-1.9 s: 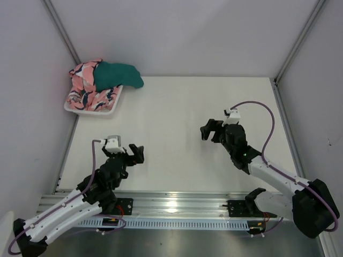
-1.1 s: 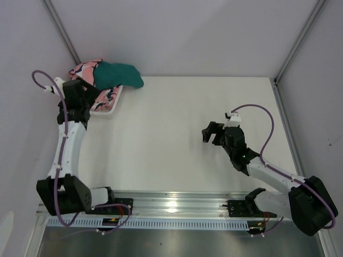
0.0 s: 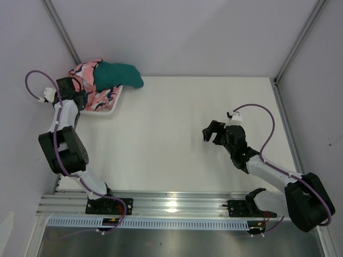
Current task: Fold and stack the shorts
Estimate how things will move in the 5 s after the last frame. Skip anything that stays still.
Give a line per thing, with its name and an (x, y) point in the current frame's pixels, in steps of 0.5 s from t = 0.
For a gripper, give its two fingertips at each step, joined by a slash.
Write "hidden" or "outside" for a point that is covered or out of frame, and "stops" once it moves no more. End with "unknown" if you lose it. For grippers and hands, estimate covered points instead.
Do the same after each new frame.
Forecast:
pink shark-print shorts: (91, 88) (91, 88) (92, 87) (99, 86) (102, 71) (122, 135) (175, 148) (178, 153) (176, 155) stops
teal shorts: (116, 76) (116, 76) (115, 76) (117, 76) hidden (106, 91) stops
white plastic basket: (95, 91) (95, 91) (95, 91) (101, 94) (102, 94) (102, 94) (102, 94) (102, 94) (102, 94) (102, 94) (99, 92)
robot's left gripper: (77, 112)/(81, 101) (79, 105)/(80, 102) (87, 103)/(87, 103) (76, 37)/(76, 37) outside (49, 2)/(49, 2) (220, 60)/(235, 57) (162, 42)/(181, 37) (133, 115)/(150, 110) (120, 136)/(133, 127) (111, 118)/(123, 107)
robot's right gripper: (204, 130)/(219, 132) (203, 131)/(219, 133) (203, 131)/(219, 133) (203, 131)/(219, 133) (203, 131)/(218, 132) (205, 129)/(220, 131) (223, 125)/(239, 130) (214, 130)/(229, 134) (184, 146)/(197, 143) (181, 158)/(195, 153) (171, 165)/(184, 158)

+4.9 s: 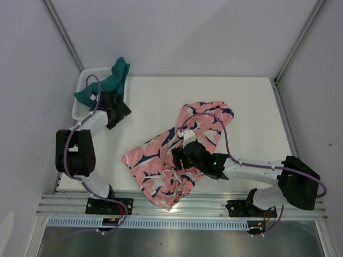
pink shark-print shorts: (176, 155) (176, 155) (181, 146) (199, 129) (200, 128) (200, 129) (201, 129) (203, 122) (207, 119) (209, 116) (212, 112)
white plastic basket: (101, 94) (95, 88) stops
robot's left gripper: (116, 125)/(128, 114) (109, 118)/(120, 107) (113, 117)/(127, 106) (115, 123)/(130, 113) (120, 128)/(136, 119) (124, 130)/(140, 122) (127, 131)/(143, 123) (144, 135)/(161, 131) (172, 139)/(188, 146) (182, 150)/(197, 160) (190, 146)/(200, 150)
robot's right gripper: (174, 161)/(186, 155) (168, 167)/(179, 160) (199, 142)/(199, 142) (222, 132)/(235, 139) (214, 155)/(225, 163) (216, 164)/(223, 172) (217, 162)/(219, 165) (228, 125)/(228, 125) (235, 115)/(235, 115) (235, 104)/(235, 104) (240, 95)/(240, 95)

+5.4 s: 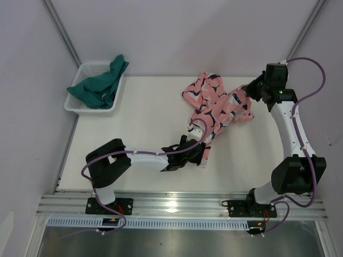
pink shark-print shorts: (216, 109) (217, 108) (217, 108) (217, 109) (217, 108) (219, 99) (219, 116) (209, 109) (194, 93) (206, 124) (211, 152)
robot's left gripper: (190, 149)/(201, 154) (195, 155)/(205, 159) (195, 157)/(204, 159) (199, 161)/(207, 162) (199, 159)/(199, 159) (163, 120)/(163, 120) (92, 87)/(92, 87) (119, 76)/(119, 76) (108, 70)/(108, 70) (61, 82)/(61, 82) (149, 109)/(149, 109)
robot's right gripper: (245, 89)/(245, 89) (246, 87)/(246, 87) (246, 86)/(246, 86) (246, 86)/(246, 86) (247, 86)/(247, 86) (256, 70)/(256, 70) (282, 67)/(282, 67) (255, 52)/(255, 52) (247, 31)/(247, 31) (288, 67)/(288, 67) (228, 101)/(228, 101)

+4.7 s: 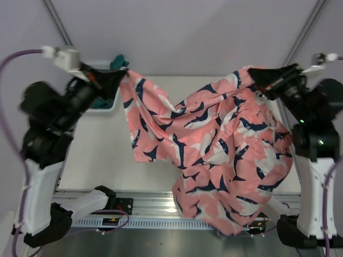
pink shark-print shorts: (219, 146) (207, 155) (201, 129) (200, 128) (200, 128) (200, 128) (189, 129) (180, 129) stops
robot's left gripper: (126, 69)/(126, 69) (151, 115)/(151, 115) (132, 101)/(145, 96) (170, 130)/(184, 132) (179, 155)/(191, 157) (192, 162)/(192, 162) (160, 153)/(160, 153) (136, 149)/(152, 147) (157, 156)/(172, 162) (170, 170)/(183, 180) (177, 175)/(189, 186)
robot's right gripper: (250, 69)/(250, 69) (221, 92)/(222, 92) (213, 83)/(223, 93) (236, 106)/(245, 115) (234, 121)/(241, 127) (233, 130)/(234, 131) (233, 124)/(237, 128) (229, 127)/(232, 131) (228, 124)/(231, 128) (227, 123)/(231, 126) (228, 125)/(228, 125)

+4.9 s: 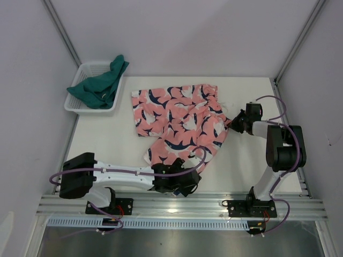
pink shark-print shorts: (180, 129) (180, 129) (180, 129) (181, 129) (181, 129) (181, 129) (181, 129) (181, 129) (182, 129) (184, 125) (187, 123)
robot's left gripper: (177, 175)/(189, 186) (178, 184)/(181, 188) (179, 190)/(179, 190) (173, 187)/(177, 191) (175, 187)/(186, 198) (179, 190)/(187, 198) (178, 189)/(188, 197) (178, 189)/(187, 196) (179, 189)/(179, 190) (168, 175)/(168, 175) (162, 165)/(162, 165)
robot's right gripper: (228, 125)/(228, 125) (229, 125)/(229, 125) (232, 126)/(232, 126) (233, 127)/(233, 127) (233, 126)/(233, 126) (233, 126)/(233, 126) (233, 126)/(233, 126) (233, 126)/(233, 126) (233, 127)/(233, 127) (239, 123)/(239, 123) (242, 118)/(242, 118)

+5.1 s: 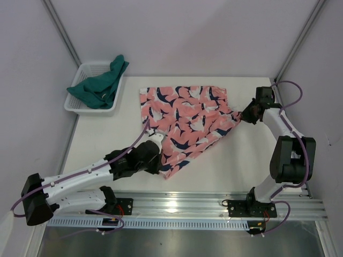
robot's left gripper: (161, 166)/(161, 166) (156, 161)/(156, 161) (149, 158)/(159, 159) (150, 155)/(161, 156) (154, 158)/(164, 161) (157, 161)/(167, 164) (159, 162)/(169, 165) (163, 164)/(173, 169) (164, 164)/(174, 170) (165, 163)/(173, 168) (170, 169)/(172, 170)
robot's right gripper: (242, 118)/(242, 118) (230, 109)/(230, 109) (228, 104)/(234, 107) (228, 107)/(234, 111) (233, 105)/(238, 110) (233, 108)/(238, 113) (232, 112)/(236, 116) (231, 114)/(234, 117) stops

